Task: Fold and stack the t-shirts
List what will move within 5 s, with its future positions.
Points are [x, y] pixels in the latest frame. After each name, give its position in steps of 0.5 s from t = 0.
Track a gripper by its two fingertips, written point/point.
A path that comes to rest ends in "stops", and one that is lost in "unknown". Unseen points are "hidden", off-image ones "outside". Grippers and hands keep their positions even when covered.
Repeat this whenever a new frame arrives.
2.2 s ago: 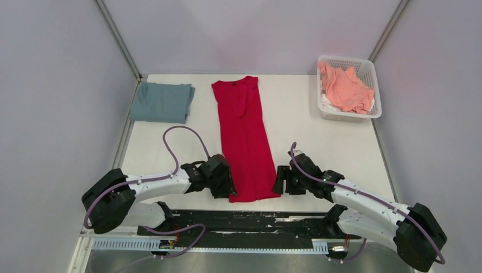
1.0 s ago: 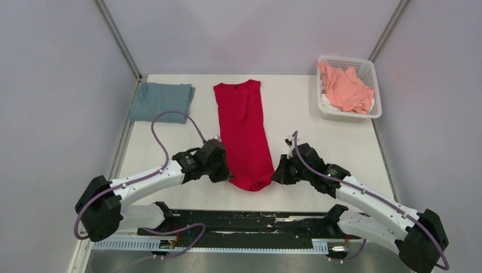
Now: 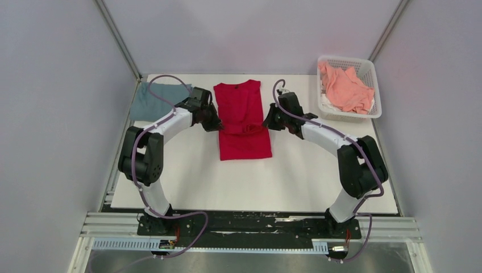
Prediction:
red t-shirt: [242, 121] [242, 121] [241, 120] [241, 119] [240, 118] [240, 118] [240, 117] [240, 117] [243, 129] [250, 156] [251, 158]
robot's left gripper: [223, 128]/[223, 128] [219, 129]/[222, 127] [203, 126]/[217, 115] [199, 167]/[214, 157] [199, 167]/[214, 156] [214, 155]/[222, 148] [223, 150]/[223, 150] [223, 150]/[223, 150] [222, 162]/[222, 162] [215, 170]/[215, 170] [221, 155]/[221, 155]
robot's right gripper: [264, 124]/[264, 124] [261, 120]/[262, 120] [255, 116]/[272, 118] [229, 132]/[246, 129] [232, 113]/[250, 110] [268, 136]/[287, 139] [264, 142]/[281, 146] [265, 145]/[268, 146] [264, 156]/[265, 156] [268, 179]/[268, 179] [275, 164]/[276, 165]

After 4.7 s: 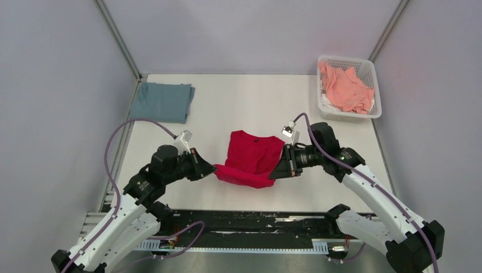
red t-shirt: [251, 159] [252, 158] [254, 157] [255, 156] [255, 155] [254, 154] [252, 150] [252, 149] [250, 152] [249, 154] [245, 152]
robot's left gripper: [216, 168]/[216, 168] [223, 146]/[223, 146] [231, 133]/[231, 133] [233, 134]/[238, 131] [229, 129]/[244, 123] [241, 133]/[255, 127] [229, 133]/[245, 126] [240, 153]/[255, 150] [234, 170]/[248, 166] [210, 153]/[228, 147] [227, 148]/[236, 146]
robot's right gripper: [269, 177]/[269, 177] [279, 159]/[279, 159] [284, 148]/[284, 148] [282, 143]/[286, 147] [276, 131]/[291, 137] [264, 139]/[277, 146] [261, 129]/[275, 135] [257, 159]/[269, 163] [265, 166]/[278, 172] [279, 151]/[297, 153] [286, 153]/[306, 155]

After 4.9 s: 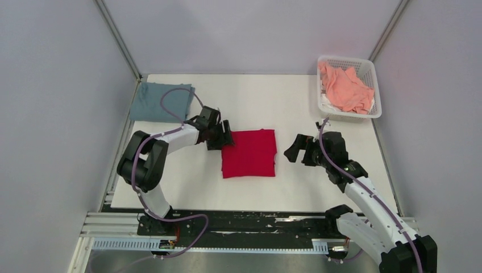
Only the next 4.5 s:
red t-shirt: [249, 154] [222, 139] [197, 122] [185, 108] [180, 101] [176, 94] [173, 91] [168, 96] [164, 100] [163, 100]
robot's left gripper: [222, 149]/[235, 145] [226, 138]/[226, 138] [183, 109]/[183, 109] [169, 92]/[169, 92] [166, 81]/[166, 81] [164, 74]/[164, 74] [161, 72]/[161, 72] [150, 83]/[150, 83] [137, 88]/[156, 89] [148, 81]/[166, 74]
robot's right gripper: [285, 153]/[304, 155] [289, 151]/[309, 153] [291, 149]/[311, 151] [297, 146]/[318, 150] stops

